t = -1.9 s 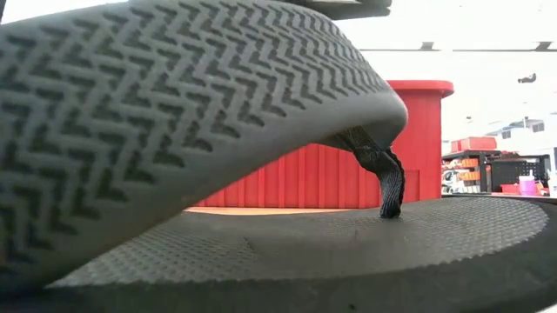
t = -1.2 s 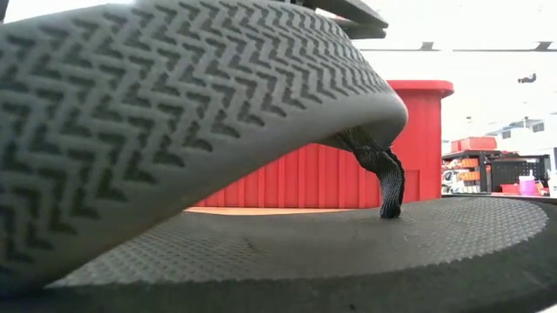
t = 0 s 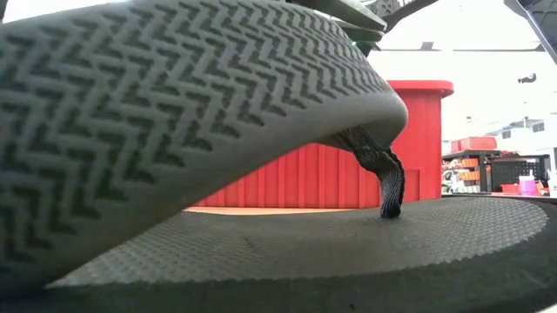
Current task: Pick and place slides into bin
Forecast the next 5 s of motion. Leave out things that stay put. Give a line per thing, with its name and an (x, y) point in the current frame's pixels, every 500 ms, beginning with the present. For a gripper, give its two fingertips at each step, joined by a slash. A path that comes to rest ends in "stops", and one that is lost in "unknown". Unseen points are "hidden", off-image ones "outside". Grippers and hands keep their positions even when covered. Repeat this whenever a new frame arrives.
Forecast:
pale pink slide: hidden hidden (366, 52) (366, 50) (351, 52) (335, 54) (334, 56) (333, 61) (335, 68) hidden hidden
robot's left gripper: (384, 38)/(387, 31) (383, 40)/(385, 34) outside outside (316, 13)/outside (310, 38)/(325, 28) (316, 35)/(327, 26) (315, 41)/(317, 39) (301, 61)/(304, 59) (301, 108)/(303, 106) (299, 149)/(302, 146)
robot's right gripper: (319, 124)/(319, 124) (328, 68)/(328, 68) (369, 31)/(369, 31) (375, 20)/(375, 20) (360, 24)/(360, 24) (340, 31)/(340, 31) (337, 29)/(337, 29) (341, 35)/(340, 35) (360, 23)/(363, 21) outside/(385, 1) outside/(383, 0)

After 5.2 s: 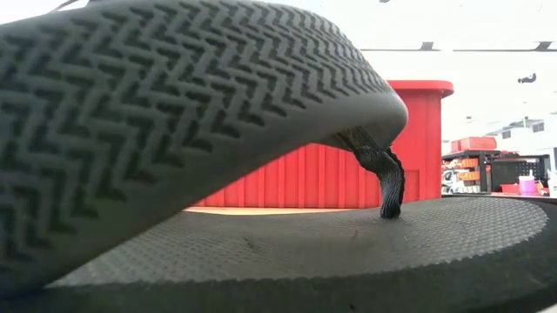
robot's left gripper: (297, 159)/(302, 155) (299, 165)/(309, 157) (283, 172)/(298, 168) (324, 125)/(325, 124) (338, 156)/(338, 156) (335, 171)/(335, 171) (338, 146)/(338, 145) (334, 141)/(334, 141) (314, 86)/(314, 86) (282, 35)/(282, 35) (282, 31)/(282, 31)
robot's right gripper: outside (385, 5)/(388, 6) (395, 14)/(397, 14) (404, 19)/(405, 20) (402, 18)/(405, 20) (397, 15)/(400, 16) (397, 15)/(399, 16) (376, 29)/(375, 32) (368, 109)/(368, 109) (364, 164)/(364, 164) (373, 190)/(373, 190)

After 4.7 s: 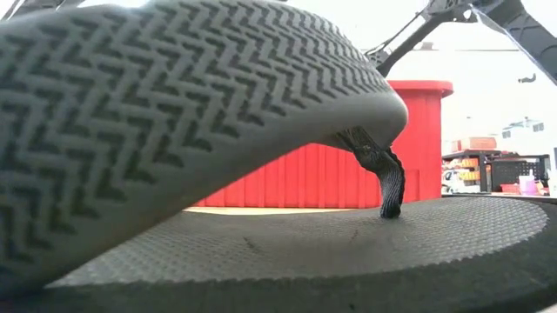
robot's left gripper: (282, 31)/(282, 31) (282, 32)/(282, 31) (284, 32)/(284, 32) (294, 27)/(294, 26) (305, 17)/(306, 16) (306, 11)/(307, 11) outside outside outside outside (13, 165)/(16, 178)
robot's right gripper: (373, 180)/(373, 180) (362, 182)/(362, 182) (355, 169)/(355, 169) (368, 139)/(368, 139) (365, 114)/(365, 114) (361, 113)/(361, 113) (379, 15)/(379, 15) outside outside/(404, 5) (376, 2)/(377, 11) outside/(365, 7)

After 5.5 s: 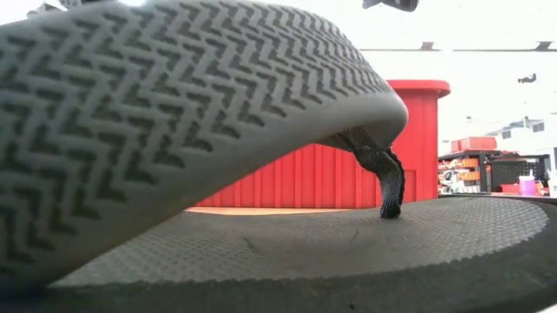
robot's left gripper: (47, 182)/(53, 192) (34, 187)/(41, 197) (23, 201)/(25, 205) (82, 148)/(82, 148) (60, 113)/(63, 116) (36, 170)/(53, 187) (55, 162)/(67, 176) (51, 182)/(60, 190) (65, 170)/(65, 170) outside outside

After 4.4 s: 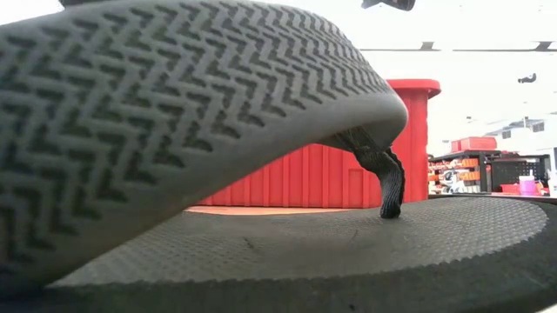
black flip-flop with grey strap: (248, 174) (248, 174) (248, 174) (248, 174) (248, 174) (248, 174) (248, 174) (247, 174) (244, 175) (241, 177) (222, 183)
robot's left gripper: (103, 46)/(104, 46) outside (235, 58)/(236, 59) (221, 137)/(221, 137) (212, 155)/(214, 157) (234, 108)/(244, 110) (250, 37)/(260, 35) (263, 3)/(271, 0) (256, 18)/(262, 16) stops
robot's right gripper: outside/(364, 6) outside/(364, 6) outside/(360, 2) outside/(358, 1) outside/(359, 1) outside outside outside/(427, 38) (377, 128)/(343, 143) (430, 175)/(377, 180) (355, 179)/(324, 182)

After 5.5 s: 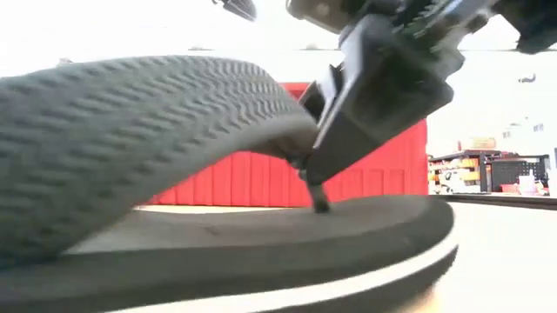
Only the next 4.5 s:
black flip-flop with grey strap: (193, 195) (183, 22) (253, 49) (324, 76) hidden hidden hidden hidden hidden hidden
robot's left gripper: (256, 19)/(261, 17) (256, 19)/(261, 17) (247, 21)/(251, 22) (248, 19)/(253, 19) (246, 20)/(253, 20) (231, 55)/(241, 55) (240, 124)/(239, 128) (240, 145)/(235, 150) (232, 141)/(226, 146) (233, 145)/(227, 148)
robot's right gripper: (311, 170)/(308, 172) (297, 10)/(297, 11) outside (352, 63)/(352, 63) (362, 126)/(362, 126) (357, 116)/(357, 117) (363, 88)/(363, 91) (358, 85)/(360, 88) stops

